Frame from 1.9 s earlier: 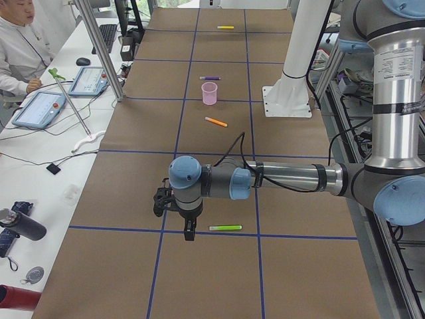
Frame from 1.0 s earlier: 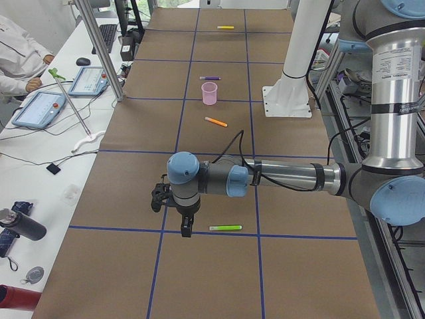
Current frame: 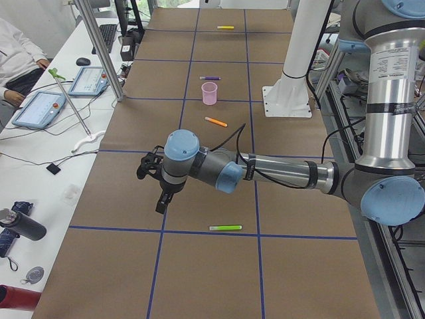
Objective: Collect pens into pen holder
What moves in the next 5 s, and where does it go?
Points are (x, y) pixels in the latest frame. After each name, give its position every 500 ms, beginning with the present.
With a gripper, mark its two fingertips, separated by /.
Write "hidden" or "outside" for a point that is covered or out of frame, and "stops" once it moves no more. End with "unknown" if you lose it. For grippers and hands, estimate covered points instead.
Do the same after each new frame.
yellow pen: (226, 27) (226, 27) (226, 27) (226, 27) (226, 27) (222, 27) (217, 27) (213, 27) (201, 32) (188, 38) (192, 53)
robot's left gripper: (162, 210)/(173, 189) (160, 213)/(172, 192) (158, 217)/(171, 197) (158, 217)/(171, 197) (158, 219)/(171, 198) (159, 220)/(171, 199) (159, 220)/(171, 200) (159, 220)/(171, 200) (156, 216)/(169, 196) (154, 196)/(169, 180) (154, 179)/(169, 164)
robot's right gripper: (206, 4)/outside (211, 14)/(209, 8) (217, 24)/(217, 19) (221, 27)/(221, 22) (221, 30)/(221, 26) (222, 30)/(221, 28) (220, 30)/(220, 29) (211, 29)/(211, 28) (191, 30)/(190, 29) (182, 38)/(181, 37) (183, 49)/(182, 49)

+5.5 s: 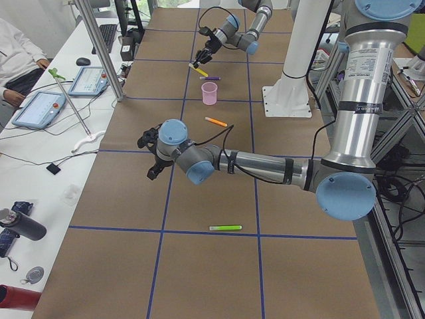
yellow pen: (199, 70) (203, 79) (207, 89) (209, 93) stops
robot's left gripper: (154, 176)/(169, 161) (154, 177)/(169, 162) (154, 176)/(168, 162) (154, 177)/(168, 162) (169, 197)/(178, 178) (202, 224)/(205, 203) (216, 231)/(217, 210) (218, 236)/(219, 219) (217, 236)/(218, 224) (217, 235)/(217, 224) (215, 232)/(215, 224)
robot's right gripper: (194, 69)/(193, 68) (201, 77)/(200, 76) (203, 78)/(201, 76) (204, 76)/(198, 70) (191, 73)/(188, 67) (181, 57)/(180, 50) (180, 38)/(178, 31) (183, 30)/(181, 23) (185, 27)/(182, 20) stops

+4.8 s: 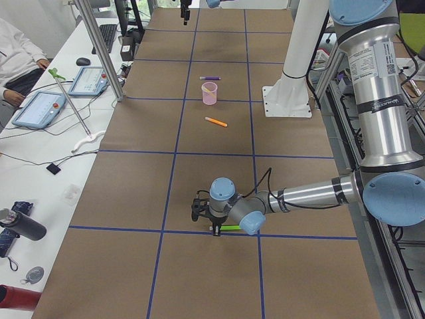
green pen: (225, 228) (225, 227) (215, 208) (198, 177) (189, 139) (182, 99) (192, 82) (198, 80) (203, 84) (207, 89) (209, 94)
robot's left gripper: (215, 233)/(216, 224) (214, 230)/(215, 226) (212, 216)/(213, 213) (191, 181)/(193, 178) (170, 132)/(173, 129) (173, 90)/(175, 88) (184, 67)/(187, 65) (194, 66)/(196, 64) (199, 67)/(201, 66) (198, 70)/(203, 67) (195, 74)/(207, 65)

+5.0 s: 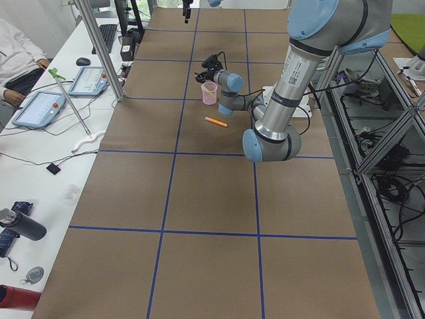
robot's left gripper: (196, 74)/(207, 64) (185, 90)/(196, 80) (180, 108)/(189, 95) (182, 141)/(190, 126) (178, 163)/(188, 147) (182, 171)/(191, 155) stops
robot's right gripper: (186, 24)/(184, 18) (185, 23)/(184, 16) (186, 29)/(186, 23) (191, 44)/(192, 38) (201, 63)/(202, 57) (207, 74)/(208, 67) (209, 79)/(210, 74) (209, 80)/(210, 76) stops

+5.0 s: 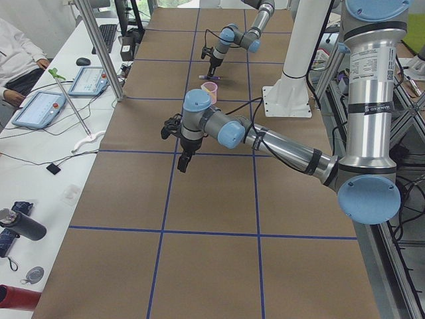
purple pen: (209, 78) (207, 74) (204, 70) (202, 67) (201, 72) (204, 80) (208, 88) hidden hidden hidden hidden
robot's left gripper: (183, 171)/(192, 155) (182, 170)/(191, 155) (182, 169)/(191, 153) (181, 169)/(190, 153) (181, 168)/(190, 153) (181, 168)/(190, 153) (181, 168)/(190, 152) (180, 163)/(188, 147) (184, 150)/(192, 135) (189, 134)/(197, 120) (191, 128)/(198, 116)
robot's right gripper: (208, 80)/(208, 78) (200, 71)/(201, 70) (194, 66)/(195, 64) (199, 68)/(199, 67) (199, 75)/(199, 73) (200, 78)/(200, 76) (200, 79)/(201, 73) (194, 76)/(195, 68) (183, 62)/(184, 55) (180, 39)/(180, 33) (183, 25)/(181, 20)

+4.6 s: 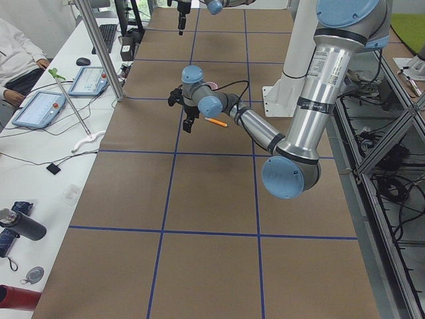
orange pen: (216, 122) (216, 122) (216, 122) (216, 122) (216, 122) (216, 122) (216, 121) (217, 121) (216, 116) (210, 98) (204, 81)
robot's left gripper: (189, 132)/(197, 119) (192, 128)/(199, 115) (196, 124)/(202, 113) (202, 122)/(206, 114) (207, 122)/(210, 115) (208, 123)/(211, 117) (209, 123)/(211, 118) (209, 122)/(211, 119) (209, 119)/(211, 117) (203, 99)/(204, 97) (196, 74)/(198, 71)
robot's right gripper: (181, 37)/(180, 31) (183, 24)/(181, 19) (185, 20)/(182, 15) stops

